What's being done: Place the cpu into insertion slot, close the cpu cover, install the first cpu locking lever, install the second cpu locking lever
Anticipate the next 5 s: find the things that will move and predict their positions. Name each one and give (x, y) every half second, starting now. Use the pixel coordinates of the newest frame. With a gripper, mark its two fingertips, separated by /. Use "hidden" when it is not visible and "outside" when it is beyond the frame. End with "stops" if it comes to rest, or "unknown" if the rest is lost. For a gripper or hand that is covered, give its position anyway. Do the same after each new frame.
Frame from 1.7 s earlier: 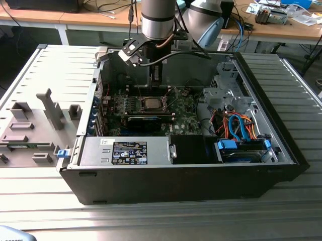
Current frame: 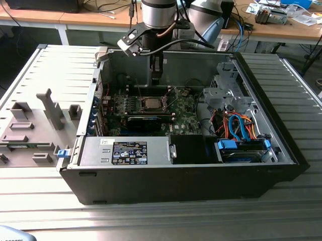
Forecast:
gripper: (155, 85)/(155, 85) (155, 83)/(155, 83) (155, 82)/(155, 82) (156, 80)/(156, 80) (156, 78)/(156, 77) (156, 77)/(156, 76) (156, 76)/(156, 76) (156, 76)/(156, 76) (157, 76)/(157, 76) stops

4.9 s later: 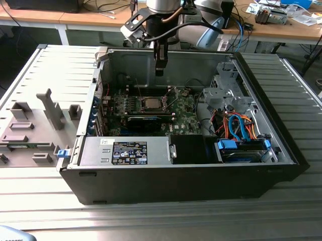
gripper: (159, 77)/(159, 76) (160, 77)/(160, 76) (162, 77)/(162, 77) (163, 77)/(163, 77) (164, 77)/(164, 77) (165, 77)/(165, 77) (166, 77)/(166, 77) (167, 78)/(167, 78) (168, 79)/(168, 79) (170, 80)/(170, 79) (171, 80)/(171, 80)

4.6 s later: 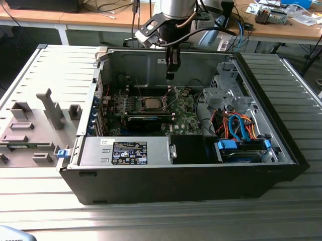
gripper: (170, 80)/(170, 79) (171, 80)/(171, 80) (173, 80)/(172, 80) (174, 81)/(174, 81) (175, 81)/(175, 81) (176, 82)/(176, 82) (177, 82)/(177, 82) (179, 83)/(179, 83) stops

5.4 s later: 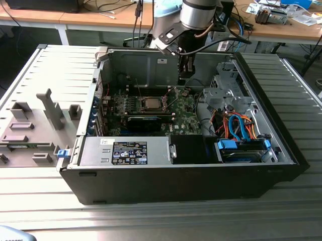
gripper: (181, 85)/(181, 85) (182, 85)/(182, 85) (182, 85)/(182, 85) (183, 86)/(183, 86) (184, 86)/(184, 86) (186, 86)/(185, 86) (187, 86)/(187, 86) (189, 87)/(189, 86) (189, 88)/(189, 87) stops

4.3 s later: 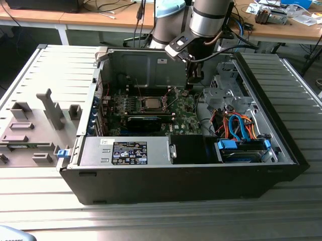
gripper: (189, 89)/(189, 89) (189, 90)/(189, 90) (189, 90)/(188, 90) (188, 91)/(188, 91) (188, 92)/(188, 91) (187, 93)/(187, 92) (187, 93)/(187, 93) (187, 94)/(187, 94) (185, 94)/(185, 94) (184, 94)/(184, 94) (179, 94)/(179, 94)

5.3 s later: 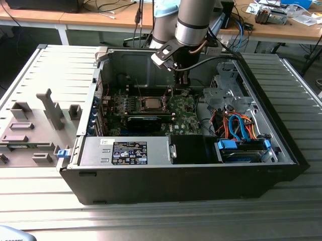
metal CPU socket cover: (168, 97) (167, 97) (166, 97) (165, 96) (162, 98) (159, 100) (156, 102) (153, 103) stops
gripper: (178, 94)/(178, 94) (175, 94)/(175, 94) (173, 94)/(173, 94) (172, 94)/(172, 94) (171, 94)/(171, 94) (169, 94)/(169, 94) (168, 94)/(168, 94) (167, 95)/(167, 94) (166, 95)/(166, 95) (158, 95)/(158, 95) (156, 95)/(156, 95)

